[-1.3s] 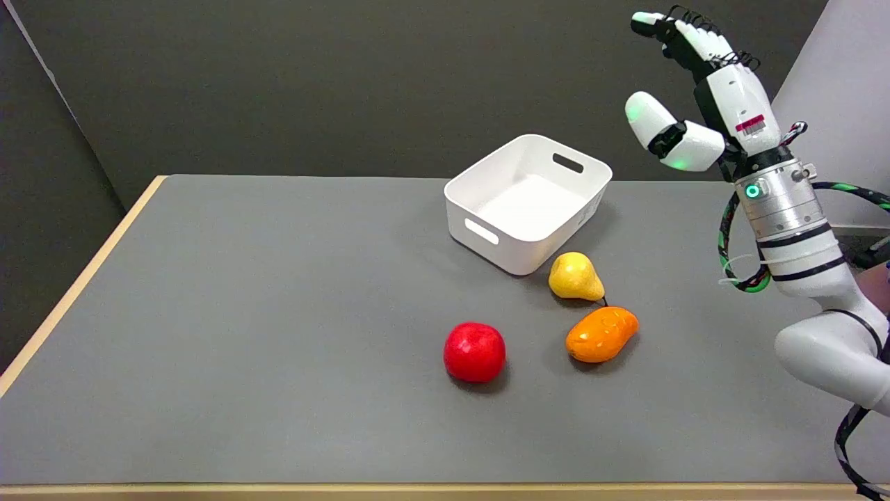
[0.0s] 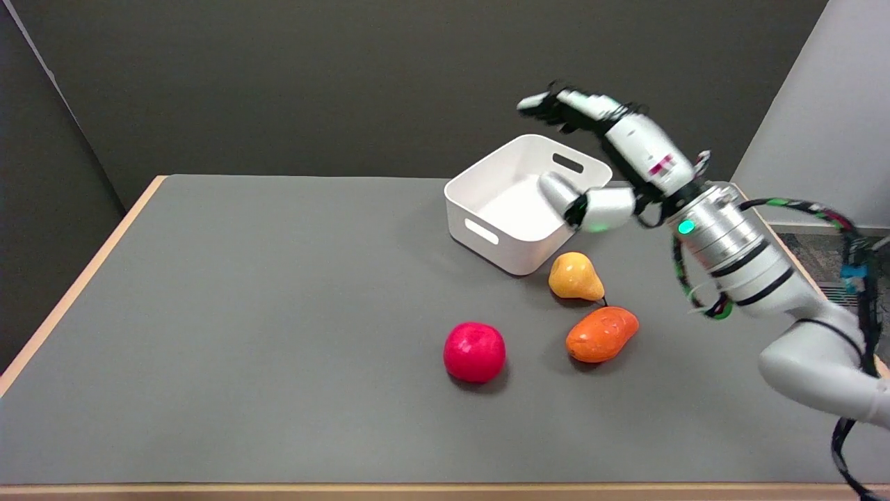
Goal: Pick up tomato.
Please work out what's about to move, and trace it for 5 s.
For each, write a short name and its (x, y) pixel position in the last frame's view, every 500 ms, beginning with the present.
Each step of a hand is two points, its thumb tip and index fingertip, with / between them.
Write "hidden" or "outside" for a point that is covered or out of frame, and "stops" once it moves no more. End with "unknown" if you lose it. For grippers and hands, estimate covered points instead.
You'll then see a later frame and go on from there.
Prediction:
white five-fingered robot hand: (545, 181)/(521, 107) (506, 244)/(478, 170) (466, 307)/(435, 232) (446, 338)/(413, 268) (460, 328)/(429, 265) (480, 326)/(451, 266) (476, 347)/(446, 283) (473, 367)/(442, 301) (472, 382)/(442, 315) (474, 390)/(445, 324) (480, 393)/(451, 323)

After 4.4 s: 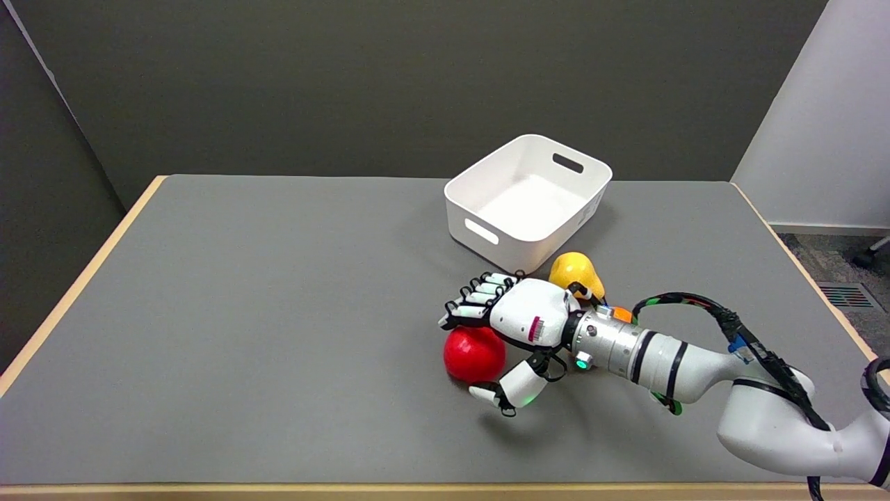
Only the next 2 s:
red tomato: (474, 352) (476, 351) (478, 351) (467, 313) (454, 220)
white five-fingered robot hand: (473, 390)/(444, 324) (478, 392)/(450, 323) (484, 395)/(456, 322) (472, 358)/(450, 281) (454, 268)/(441, 186)

